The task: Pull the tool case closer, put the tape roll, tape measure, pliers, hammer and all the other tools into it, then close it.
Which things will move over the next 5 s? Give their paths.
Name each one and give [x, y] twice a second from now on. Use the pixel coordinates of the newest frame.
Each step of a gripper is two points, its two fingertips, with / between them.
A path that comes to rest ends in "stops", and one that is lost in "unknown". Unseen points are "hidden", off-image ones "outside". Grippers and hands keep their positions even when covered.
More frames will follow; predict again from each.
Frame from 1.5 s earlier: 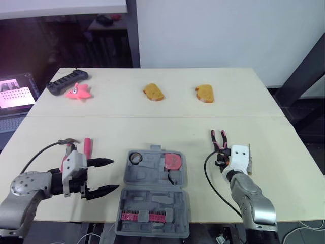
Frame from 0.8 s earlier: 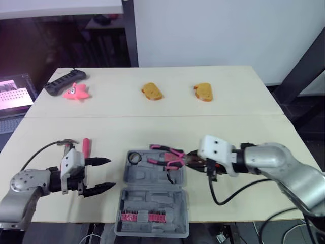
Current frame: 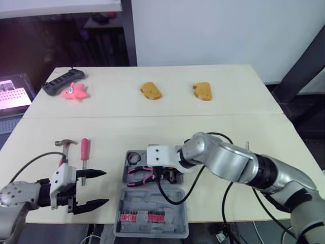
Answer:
left gripper: [107, 173]/[109, 200] [107, 170]/[110, 197] [108, 168]/[110, 194] [108, 167]/[111, 193] [108, 166]/[111, 192] [109, 166]/[112, 192] [108, 165]/[112, 191] [108, 165]/[112, 190] [104, 167]/[109, 190] [106, 174]/[111, 190] [121, 188]/[121, 191]
right gripper: [161, 178]/[161, 174] [159, 178]/[159, 173] [157, 178]/[157, 173] [155, 177]/[155, 173] [153, 176]/[153, 173] [152, 176]/[152, 172] [151, 176]/[151, 174] [150, 178]/[150, 175] [169, 174]/[169, 172] [183, 177]/[183, 175] [185, 190]/[185, 188]

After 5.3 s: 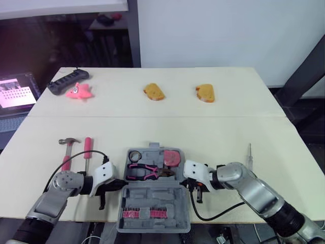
pink and black pliers: [150, 172] [150, 160] [152, 151] [152, 153] [151, 155] [151, 158] stops
grey tool case: [154, 189] [154, 173] [155, 165] [156, 167] [156, 170] [156, 172] [155, 172] [156, 172] [154, 171] stops
left gripper: [127, 182]/[127, 185] [129, 169]/[129, 170] [133, 158]/[133, 159] [133, 160]/[132, 162] [132, 163]/[132, 165] [132, 166]/[131, 168] [128, 167]/[128, 169] [43, 161]/[50, 169] [4, 174]/[25, 185] [29, 169]/[47, 179] [55, 166]/[70, 178]
right gripper: [180, 184]/[180, 182] [178, 169]/[178, 168] [179, 163]/[179, 161] [179, 165]/[179, 163] [179, 166]/[179, 165] [180, 168]/[180, 167] [182, 169]/[182, 168] [241, 169]/[246, 158] [268, 190]/[280, 174] [257, 176]/[274, 165] [250, 168]/[267, 162]

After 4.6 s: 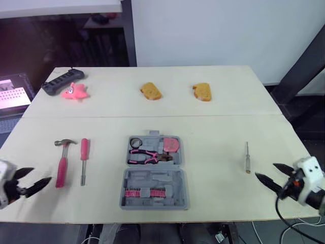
clear tester screwdriver: [248, 158] [247, 158] [246, 158] [245, 159] [233, 168] [221, 177] [209, 186] [209, 186] [208, 186] [207, 184] [204, 179]
left gripper: [35, 168]/[52, 177] [60, 165]/[75, 178] [86, 163]/[97, 179] [112, 160]/[120, 180] [113, 160]/[121, 181] [114, 160]/[121, 181] [115, 160]/[121, 182] [117, 162]/[123, 185] [119, 164]/[125, 188] [121, 165]/[126, 190] [120, 162]/[126, 185]
right gripper: [254, 173]/[273, 164] [248, 167]/[266, 161] [243, 162]/[259, 159] [237, 157]/[252, 157] [227, 156]/[245, 153] [218, 155]/[237, 150] [208, 154]/[230, 147] [208, 161]/[220, 157] [208, 168]/[211, 167] [208, 173]/[204, 174] [207, 170]/[204, 169]

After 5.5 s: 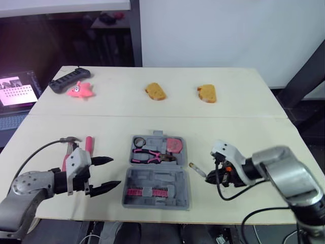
clear tester screwdriver: [205, 175] [203, 174] [202, 175] [200, 174] [202, 173] [199, 164] [190, 151] hidden hidden hidden hidden
pink-handled hammer: [68, 160] [67, 161] [67, 160] [65, 161] [64, 161] [63, 162] [63, 162] [63, 162] [61, 162] [60, 163] [59, 164]
left gripper: [114, 159]/[121, 181] [118, 158]/[125, 180] [118, 159]/[125, 181] [118, 156]/[124, 179] [118, 155]/[125, 178] [114, 153]/[121, 174] [106, 156]/[113, 177] [104, 167]/[108, 190] [103, 170]/[106, 195] [103, 167]/[108, 190] [103, 168]/[108, 191]
right gripper: [206, 179]/[207, 176] [201, 176]/[205, 175] [191, 174]/[210, 173] [193, 178]/[211, 176] [199, 177]/[209, 175] [199, 167]/[202, 165] [178, 158]/[180, 155] [156, 165]/[157, 162] [150, 170]/[151, 167] [148, 171]/[149, 168] [146, 173]/[147, 170]

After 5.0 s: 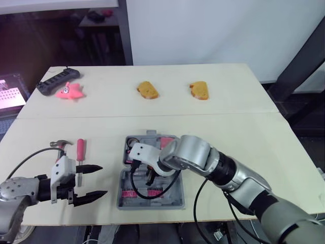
pink-handled hammer: [59, 164] [57, 165] [56, 165] [56, 165] [56, 165] [56, 165] [58, 164] [61, 163] [62, 162] [64, 161] [66, 160]
left gripper: [103, 168]/[108, 191] [103, 166]/[109, 189] [104, 168]/[109, 191] [106, 166]/[111, 189] [106, 166]/[111, 189] [106, 166]/[112, 189] [96, 164]/[103, 186] [63, 164]/[74, 182] [15, 176]/[33, 189] [22, 165]/[44, 172] [38, 156]/[63, 154]
right gripper: [146, 173]/[147, 170] [144, 173]/[144, 170] [138, 183]/[142, 170] [136, 177]/[141, 162] [139, 172]/[141, 166] [140, 172]/[141, 170] [157, 164]/[157, 162] [197, 158]/[200, 152] [237, 183]/[246, 166] [227, 179]/[237, 160] [197, 170]/[204, 148]

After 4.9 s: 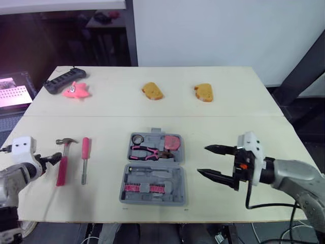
pink-handled hammer: [64, 161] [74, 156] [76, 156] [78, 156] [87, 156] [101, 157] [116, 158] [135, 163] [150, 172] [155, 178] [158, 179]
left gripper: [35, 158]/[61, 155] [50, 148]/[73, 148] [55, 141]/[76, 143] [69, 144]/[84, 145] [87, 147]/[96, 148] [106, 150]/[112, 152] [125, 153]/[128, 156] [147, 161]/[147, 164] [162, 171]/[162, 174] [167, 176]/[167, 180] [170, 177]/[170, 181]
right gripper: [197, 170]/[204, 147] [195, 171]/[202, 149] [195, 173]/[203, 152] [195, 173]/[204, 152] [196, 175]/[204, 154] [196, 178]/[204, 157] [196, 182]/[204, 160] stops

